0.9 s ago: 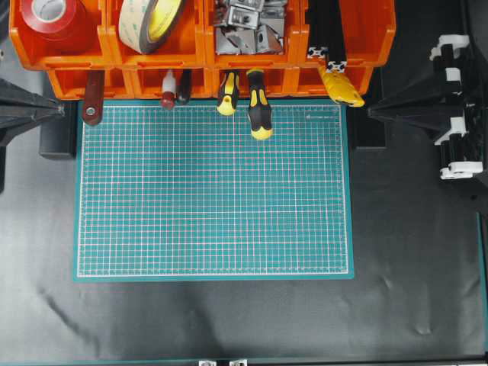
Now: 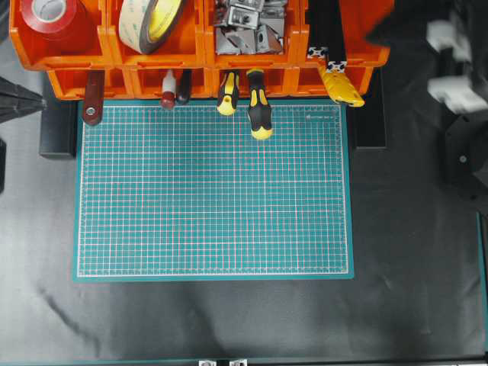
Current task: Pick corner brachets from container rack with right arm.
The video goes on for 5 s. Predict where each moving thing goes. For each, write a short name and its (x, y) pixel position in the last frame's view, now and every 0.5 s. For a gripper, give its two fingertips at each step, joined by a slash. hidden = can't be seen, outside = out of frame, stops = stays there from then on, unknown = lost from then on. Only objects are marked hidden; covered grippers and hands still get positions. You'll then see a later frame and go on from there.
metal corner bracket: (268, 38) (268, 38) (268, 38) (268, 38) hidden hidden hidden (271, 81) (272, 141) (262, 143) (259, 144)
robot's left gripper: (39, 103)/(39, 109) (34, 101)/(33, 108) (37, 102)/(36, 109) (39, 103)/(38, 110) (38, 103)/(38, 110) (39, 103)/(38, 110) (38, 103)/(37, 110) (38, 103)/(37, 110) (38, 101)/(37, 108) (23, 99)/(23, 105) (24, 100)/(24, 107)
robot's right gripper: (377, 30)/(378, 18) outside (261, 3)/outside (244, 17)/outside (230, 18)/outside (234, 8)/outside outside outside outside (290, 206)/(288, 191) (256, 255)/(252, 243)

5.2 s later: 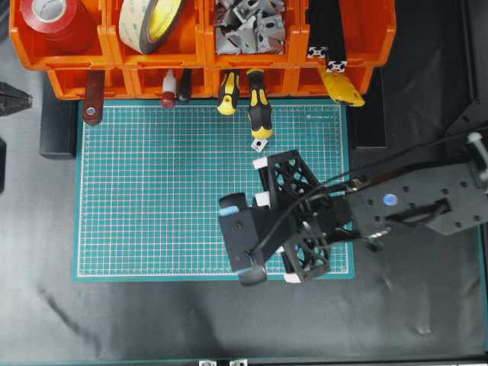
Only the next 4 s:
robot's left gripper: (24, 100)/(24, 107) (24, 100)/(24, 107) (24, 100)/(24, 106) (26, 101)/(26, 107) (19, 99)/(18, 106) (0, 104)/outside outside outside outside
robot's right gripper: (247, 243)/(243, 231) (241, 236)/(238, 225) (236, 229)/(233, 218) (236, 251)/(223, 198) (276, 238)/(267, 179) (344, 217)/(333, 152) (376, 207)/(365, 141) (381, 206)/(370, 142) (381, 208)/(370, 146)

